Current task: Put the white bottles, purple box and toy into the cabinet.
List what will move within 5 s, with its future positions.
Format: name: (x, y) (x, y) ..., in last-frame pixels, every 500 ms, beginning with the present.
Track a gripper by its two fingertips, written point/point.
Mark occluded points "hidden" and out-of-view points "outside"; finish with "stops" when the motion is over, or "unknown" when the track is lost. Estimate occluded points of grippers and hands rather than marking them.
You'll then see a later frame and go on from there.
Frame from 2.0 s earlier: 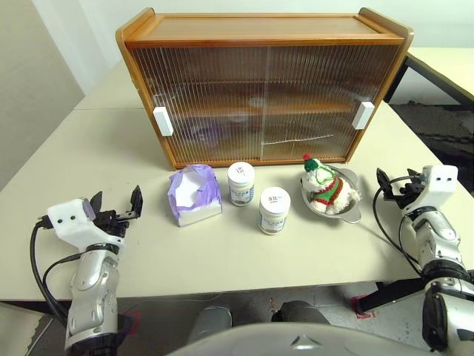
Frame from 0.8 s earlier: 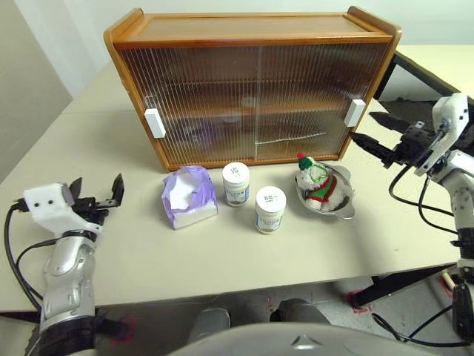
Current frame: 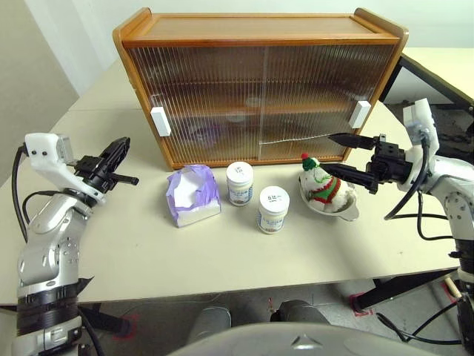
ribbed glass sliding door: (208, 101) (208, 101) (226, 101) (243, 100) (258, 100) (258, 100) (258, 100) (258, 100) (273, 99) (291, 99) (307, 98)
left gripper: (125, 137)/(130, 139) (144, 122)/(148, 124) (165, 119)/(168, 121) (185, 116)/(189, 118) (207, 116)/(211, 118) (224, 123)/(227, 126) (188, 128)/(192, 130) (199, 113)/(203, 116) (215, 111)/(219, 114) (233, 108)/(237, 110) (248, 105)/(251, 107)

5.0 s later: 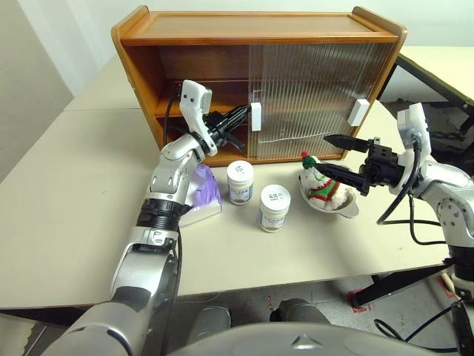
left gripper: (248, 105)/(251, 107) (242, 107)/(246, 110) (202, 116)/(216, 126) (171, 147)/(196, 166) (170, 160)/(195, 179) (169, 174)/(195, 193) (168, 188)/(193, 206) (171, 190)/(197, 208) (173, 195)/(199, 214) (176, 204)/(186, 207) (182, 185)/(189, 188)
right gripper: (313, 165)/(323, 137) (311, 163)/(320, 135) (309, 161)/(317, 133) (306, 159)/(314, 131) (310, 151)/(318, 125) (313, 144)/(321, 118) stops

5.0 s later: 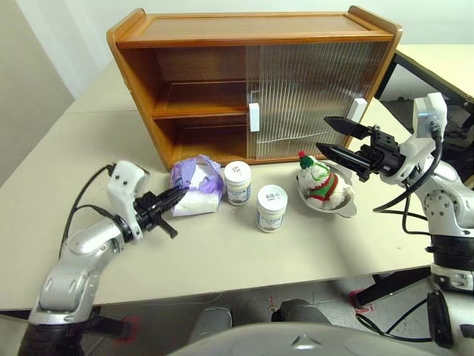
purple tissue pack: (196, 186) (194, 162) (198, 131) (186, 120) (188, 113) (188, 91) (192, 90) (202, 90) (203, 90) (203, 90) (197, 86)
left gripper: (182, 185)/(189, 188) (178, 151)/(184, 154) (178, 122)/(184, 124) (163, 107)/(170, 109) (164, 97)/(172, 99) (164, 76)/(171, 79) (173, 82)/(181, 85) (182, 86)/(199, 94) (179, 90)/(204, 103) (203, 99)/(211, 104) (193, 99)/(198, 100)

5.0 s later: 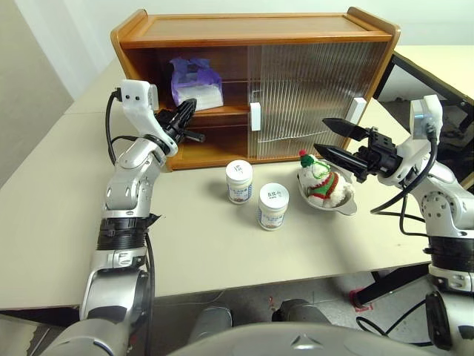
white bottle: (239, 183) (239, 183) (239, 183) (239, 183) (239, 183) (239, 183) (239, 183) (239, 182) (232, 173) (218, 151) (215, 143)
left gripper: (192, 99)/(196, 100) (201, 99)/(209, 103) (208, 114)/(222, 125) (198, 166)/(216, 190) (209, 179)/(225, 203) (217, 177)/(233, 199) (225, 174)/(241, 196) (230, 174)/(246, 194) (227, 169)/(241, 184) (210, 150)/(228, 161) (205, 144)/(226, 151)

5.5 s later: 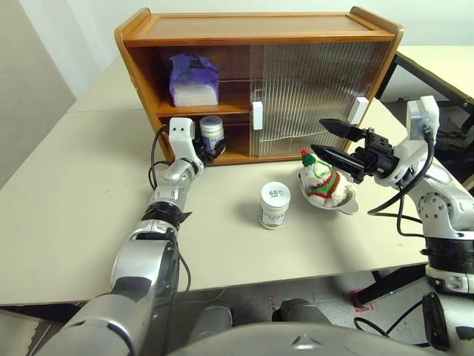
white bottle: (213, 135) (218, 135) (222, 135) (224, 134) (224, 134) (224, 134) (226, 134) (232, 133) (239, 133) stops
left gripper: (200, 138)/(224, 142) (205, 136)/(229, 140) (203, 136)/(229, 141) (195, 140)/(217, 144) (197, 141)/(201, 142) (202, 137)/(205, 139) (209, 137)/(213, 139) (218, 135)/(222, 136) (225, 134)/(229, 136) (222, 141)/(229, 144) (219, 164)/(232, 175)

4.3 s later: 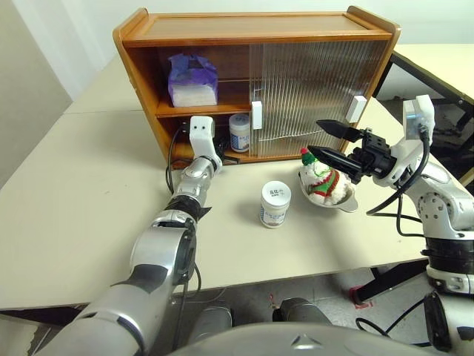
white bottle: (273, 208) (273, 208) (273, 208) (273, 208) (272, 206) (271, 204) (255, 190) (230, 169) (211, 147) (203, 139) (203, 136)
left gripper: (225, 135)/(229, 136) (218, 150)/(229, 154) (220, 185)/(236, 206) (246, 197)/(256, 226) (255, 196)/(265, 223) (263, 195)/(273, 220) (250, 185)/(262, 205) (224, 168)/(241, 180) (202, 148)/(224, 156) (192, 141)/(216, 145) (192, 137)/(216, 141)

